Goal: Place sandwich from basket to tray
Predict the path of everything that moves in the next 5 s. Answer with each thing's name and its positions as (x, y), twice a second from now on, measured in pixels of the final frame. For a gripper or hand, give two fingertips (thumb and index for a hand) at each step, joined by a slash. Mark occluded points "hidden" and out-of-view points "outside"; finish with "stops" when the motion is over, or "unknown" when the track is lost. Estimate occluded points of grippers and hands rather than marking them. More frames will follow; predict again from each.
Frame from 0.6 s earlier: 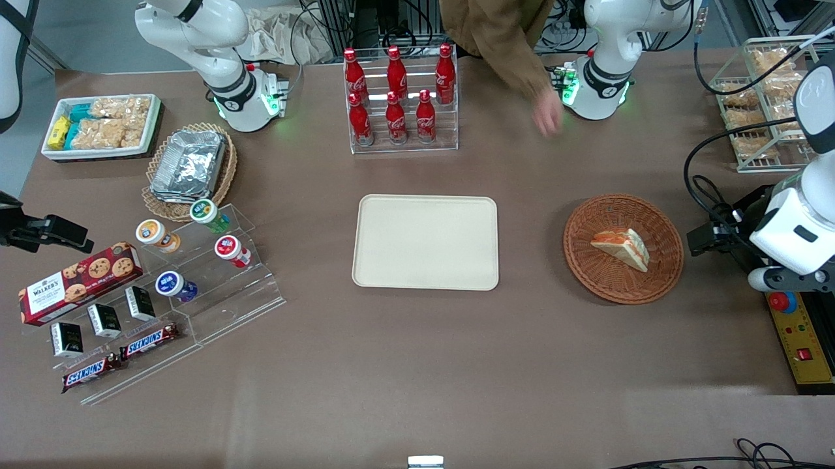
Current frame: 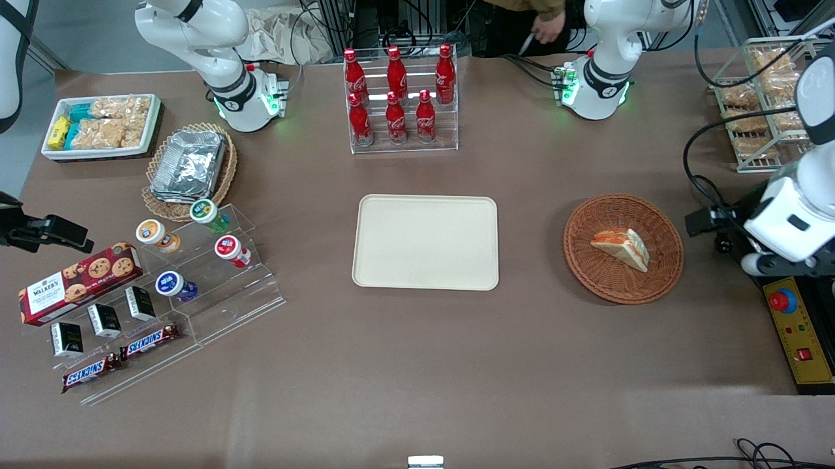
triangular wrapped sandwich: (622, 248) (622, 248) (622, 248) (622, 248) (622, 248) (626, 247) (641, 245) hidden hidden hidden hidden
right gripper: (689, 228)/(723, 232) (669, 238)/(695, 235) (648, 248)/(667, 238) (632, 255)/(645, 240) (628, 255)/(639, 241) (630, 255)/(640, 241) (651, 254)/(660, 240) (600, 255)/(613, 244) (549, 255)/(566, 249) (506, 254)/(525, 251) (470, 252)/(490, 251)
human hand on the left: (534, 34)/(541, 43) outside outside outside outside outside (545, 31)/(551, 38) (461, 30)/(462, 37) (377, 28)/(373, 37) (375, 26)/(368, 35) (443, 23)/(437, 33)

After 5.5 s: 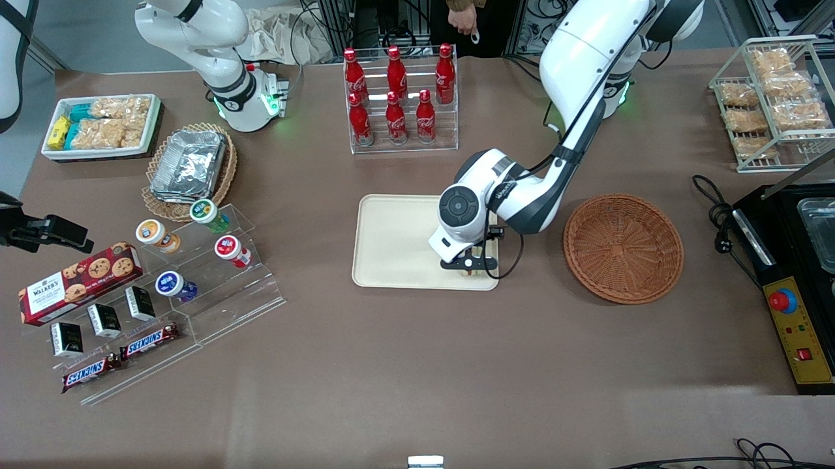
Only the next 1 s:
right gripper: (458, 253)/(485, 253) (543, 252)/(576, 256) (651, 259)/(684, 261)
human hand on the left: (475, 26)/(467, 34) (464, 36)/(456, 45) (458, 34)/(451, 43)

